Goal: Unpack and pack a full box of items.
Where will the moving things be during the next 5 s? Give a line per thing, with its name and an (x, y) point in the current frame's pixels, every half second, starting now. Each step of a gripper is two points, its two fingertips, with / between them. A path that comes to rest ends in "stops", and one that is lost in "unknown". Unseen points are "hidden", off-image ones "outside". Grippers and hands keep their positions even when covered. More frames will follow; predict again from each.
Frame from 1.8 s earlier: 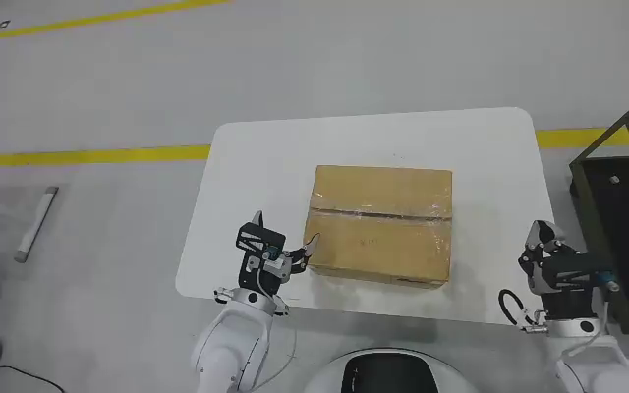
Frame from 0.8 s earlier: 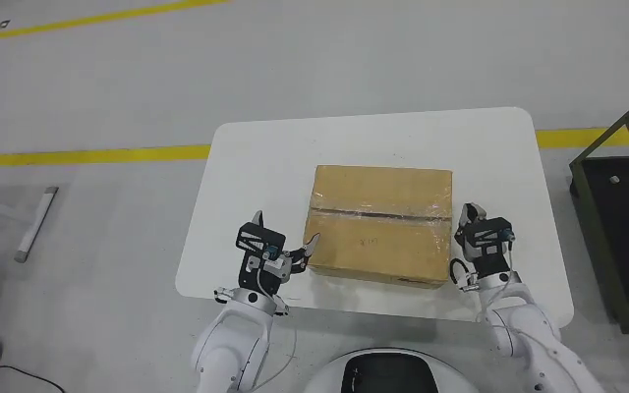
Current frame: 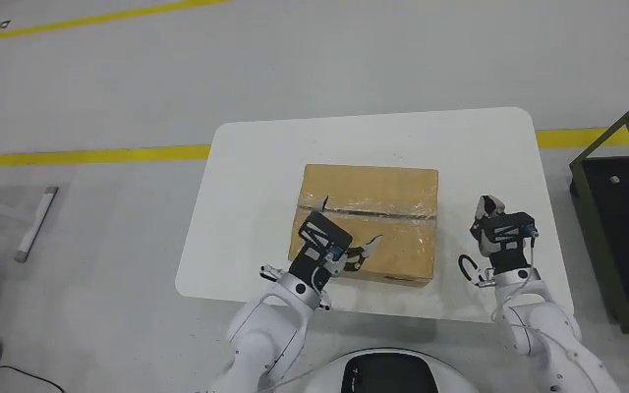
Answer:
robot's left gripper: (320, 195)/(384, 240) (352, 197)/(409, 250) (366, 195)/(420, 250) (387, 183)/(424, 232) (397, 196)/(412, 222) (394, 202)/(394, 202) (326, 164)/(327, 165) (241, 162)/(242, 162) (254, 174)/(271, 180) (286, 190)/(348, 203) (296, 198)/(356, 207)
robot's right gripper: (479, 196)/(480, 196) (528, 208)/(528, 208) (531, 219)/(532, 219) (534, 221)/(535, 221) (537, 218)/(538, 218) (537, 218)/(538, 218) (532, 209)/(533, 209) (501, 191)/(502, 190) (479, 196)/(479, 195) (490, 202)/(491, 202) (490, 207)/(491, 207)

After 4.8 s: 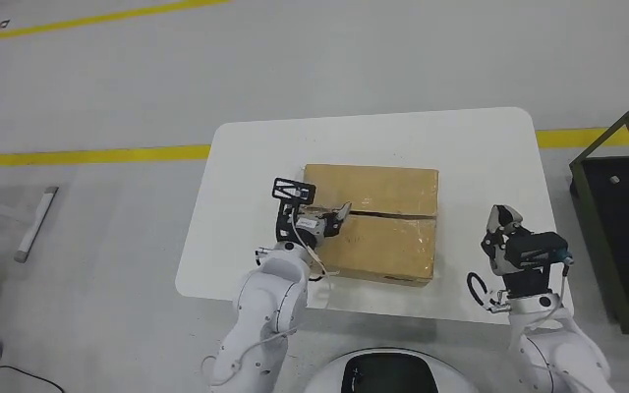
robot's left gripper: (291, 193)/(353, 207) (300, 198)/(354, 201) (310, 193)/(346, 196) (326, 197)/(329, 197) (327, 196)/(327, 196) (309, 200)/(354, 200) (310, 204)/(367, 210) (327, 202)/(345, 204) (315, 186)/(316, 186) (261, 173)/(262, 173) (218, 195)/(257, 180)
robot's right gripper: (492, 205)/(492, 205) (495, 206)/(495, 206) (497, 206)/(498, 206) (498, 204)/(498, 204) (495, 201)/(496, 201) (496, 200)/(497, 200) (497, 200)/(498, 200) (499, 199)/(500, 199) (492, 189)/(492, 189) (440, 185)/(440, 184) (425, 191)/(426, 190)

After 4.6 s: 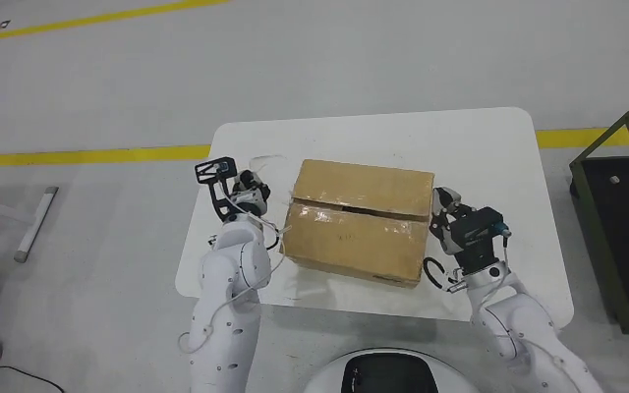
brown cardboard box: (359, 223) (352, 222) (347, 222) (345, 221) (345, 221) (344, 221) (344, 221) (352, 219) (362, 217) (368, 215) (367, 216)
robot's left gripper: (253, 174)/(253, 174) (212, 197)/(258, 178) (197, 190)/(252, 167) (190, 189)/(245, 166) (180, 190)/(236, 166) (186, 201)/(243, 190) (247, 218)/(248, 218) (280, 228)/(280, 228) (263, 224)/(299, 230) (231, 203)/(293, 210) (246, 193)/(310, 206)
robot's right gripper: (431, 189)/(432, 188) (426, 190)/(427, 190) (424, 184)/(424, 183) (400, 202)/(401, 202) (401, 205)/(401, 205) (426, 192)/(427, 191) (464, 202)/(465, 202) (468, 206)/(468, 206) (485, 205)/(485, 205) (479, 206)/(480, 206) (451, 219)/(452, 219)

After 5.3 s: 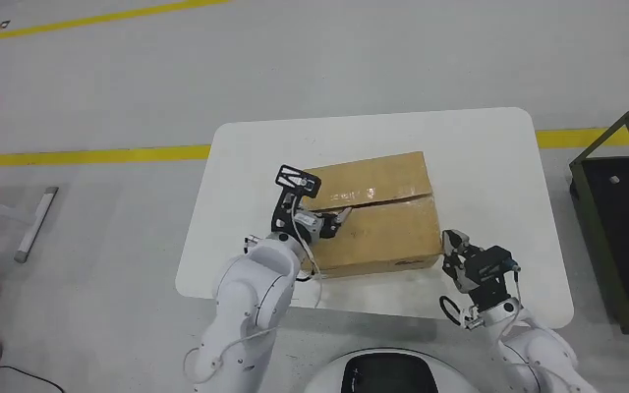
robot's left gripper: (291, 189)/(352, 213) (320, 182)/(376, 215) (323, 174)/(371, 214) (325, 173)/(365, 210) (355, 190)/(359, 194) (352, 184)/(364, 196) (336, 120)/(387, 161) (335, 122)/(383, 156) (328, 121)/(381, 151) (288, 144)/(354, 167) (252, 184)/(320, 196)
robot's right gripper: (441, 231)/(441, 231) (465, 230)/(465, 230) (476, 224)/(476, 223) (477, 221)/(477, 221) (480, 221)/(480, 220) (508, 207)/(508, 206) (517, 205)/(518, 205) (518, 210)/(519, 210) (522, 206)/(523, 206) (500, 200)/(501, 200) (467, 224)/(467, 224)

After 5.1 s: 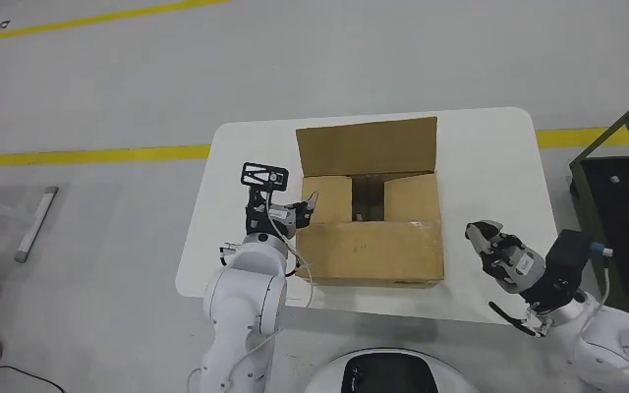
robot's left gripper: (252, 185)/(320, 197) (252, 185)/(320, 197) (252, 185)/(320, 197) (252, 185)/(320, 197) (252, 185)/(320, 197) (252, 185)/(320, 197) (252, 185)/(320, 197) (257, 188)/(324, 202) (280, 202)/(343, 235) (286, 218)/(345, 258) (285, 220)/(343, 263)
robot's right gripper: (465, 225)/(465, 225) (451, 217)/(459, 208) (449, 236)/(476, 199) (440, 223)/(448, 197) (430, 229)/(436, 208) (424, 244)/(427, 220) (423, 263)/(424, 235) (424, 289)/(419, 247) (433, 313)/(420, 262) (490, 258)/(468, 216) (413, 259)/(412, 258)

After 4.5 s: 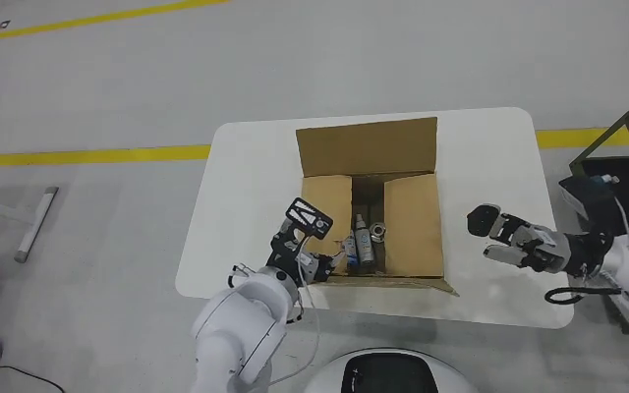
robot's left gripper: (286, 218)/(345, 258) (285, 220)/(343, 263) (273, 212)/(334, 251) (295, 209)/(359, 242) (320, 215)/(379, 247) (315, 216)/(354, 238) (333, 220)/(334, 221) (287, 198)/(335, 212) (224, 195)/(289, 209) (212, 207)/(274, 219) (194, 192)/(261, 199)
robot's right gripper: (490, 258)/(468, 216) (413, 259)/(412, 258) (402, 301)/(402, 301) (421, 242)/(421, 241) (471, 200)/(472, 200) (456, 200)/(456, 199) (450, 195)/(451, 195) (429, 206)/(430, 205) (428, 203)/(429, 203) (465, 183)/(465, 183) (442, 212)/(443, 212)

